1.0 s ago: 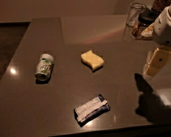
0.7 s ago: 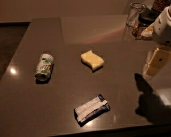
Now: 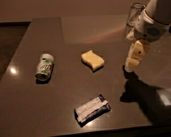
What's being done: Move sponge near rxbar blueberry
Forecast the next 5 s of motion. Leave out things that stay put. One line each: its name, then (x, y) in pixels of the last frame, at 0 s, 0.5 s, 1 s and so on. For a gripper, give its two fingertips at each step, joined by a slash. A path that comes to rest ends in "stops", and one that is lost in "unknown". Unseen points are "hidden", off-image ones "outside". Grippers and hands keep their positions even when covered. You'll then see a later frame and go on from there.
yellow sponge: (92, 60) (92, 60) (92, 60) (92, 60) (92, 60) (92, 61) (94, 64) (99, 65) (101, 71) (100, 77) (98, 82)
robot gripper: (129, 70)/(128, 37) (116, 70)/(118, 40) (102, 69)/(109, 43) (91, 71)/(100, 48) (87, 74)/(96, 53) (88, 74)/(96, 56) (93, 71)/(96, 60) (100, 72)/(102, 62) (103, 79)/(104, 67) (102, 85)/(103, 73) (101, 90)/(103, 78)

